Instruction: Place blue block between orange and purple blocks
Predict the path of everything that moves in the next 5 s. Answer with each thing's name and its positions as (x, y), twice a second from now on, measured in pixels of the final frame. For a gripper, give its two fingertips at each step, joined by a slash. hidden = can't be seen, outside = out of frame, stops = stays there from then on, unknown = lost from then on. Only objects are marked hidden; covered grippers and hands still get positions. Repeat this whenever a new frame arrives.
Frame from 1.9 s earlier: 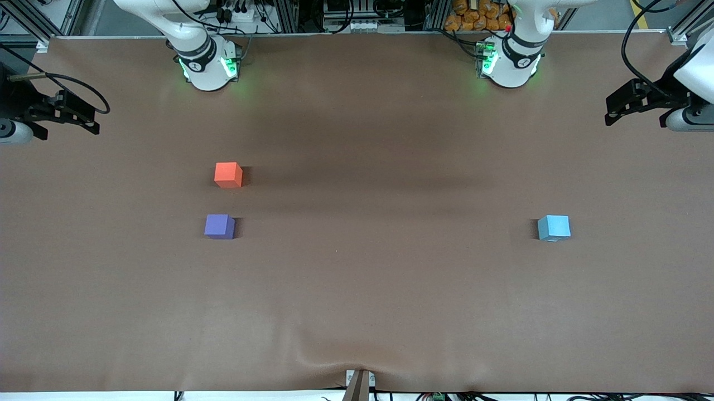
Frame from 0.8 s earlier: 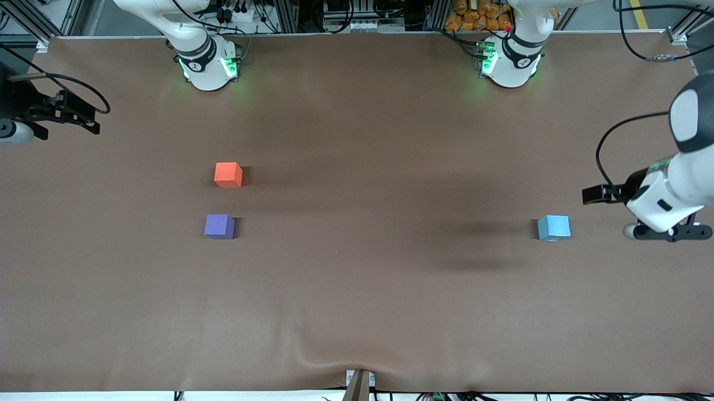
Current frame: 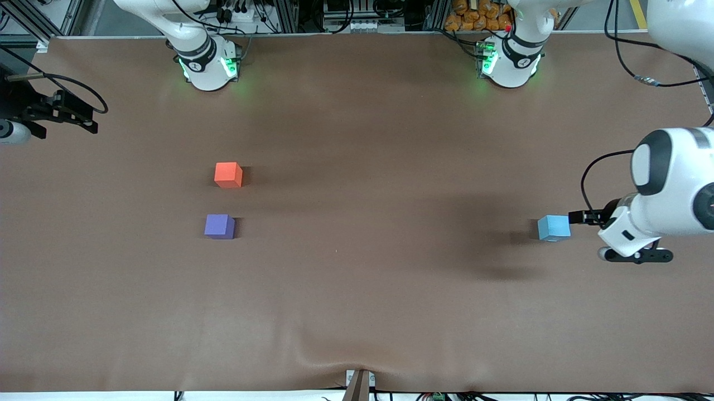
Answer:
light blue block: (553, 228) (553, 228) (553, 228) (553, 228) (553, 228) (538, 232) (513, 238) (500, 241) (385, 205) (350, 193) (345, 189)
robot's left gripper: (574, 220)/(611, 220) (567, 225)/(601, 224) (545, 233)/(576, 232) (540, 231)/(571, 230) (537, 225)/(567, 225) (545, 232)/(564, 231) (525, 244)/(546, 244) (453, 225)/(474, 226) (374, 199)/(394, 200) (339, 186)/(357, 187) (326, 187)/(354, 189)

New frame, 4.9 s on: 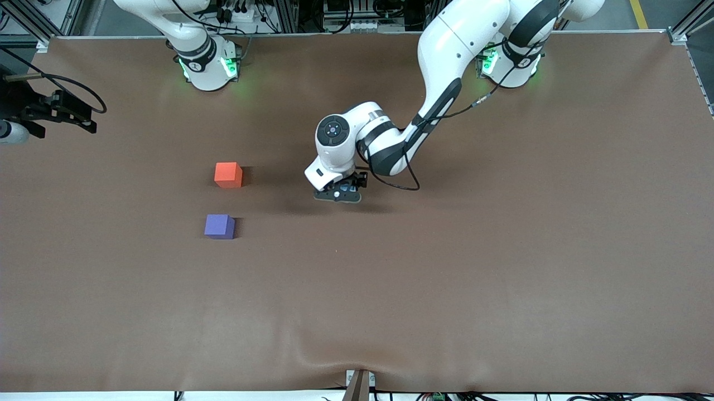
light blue block: (345, 189) hidden (345, 189) (345, 189) (345, 189) (345, 189) (345, 189) (316, 195) (275, 201) (221, 199) (213, 196)
robot's left gripper: (330, 185)/(354, 187) (325, 196)/(359, 198) (413, 232)/(453, 228) (529, 208)/(576, 207) (583, 197)/(630, 194) (585, 155)/(633, 150) (601, 132)/(650, 130) (593, 131)/(643, 133) (595, 129)/(645, 131) (607, 126)/(657, 127) (603, 126)/(652, 126)
robot's right gripper: (46, 133)/(93, 129) (51, 138)/(97, 133) (96, 167)/(135, 161) (194, 179)/(229, 183) (297, 181)/(328, 187) (328, 186)/(355, 192) (334, 181)/(359, 185) (332, 188)/(347, 191) (257, 189)/(276, 189) (207, 192)/(224, 189) (200, 193)/(216, 189)

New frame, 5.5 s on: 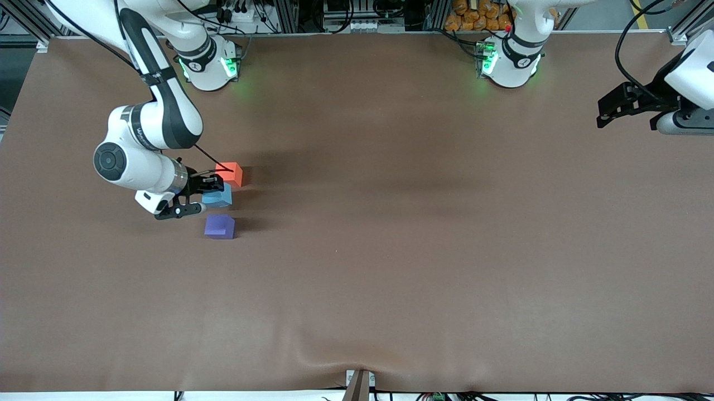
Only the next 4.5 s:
robot's left gripper: (600, 124)/(650, 126) (583, 125)/(631, 129) (584, 128)/(632, 131) (586, 128)/(634, 131) stops
robot's right gripper: (205, 191)/(221, 188) (208, 192)/(223, 190) (211, 195)/(226, 194) (213, 195)/(228, 194) (207, 194)/(233, 192) (165, 208)/(197, 202) (80, 185)/(123, 178) (37, 143)/(85, 141) (46, 129)/(92, 129) (42, 122)/(89, 123)

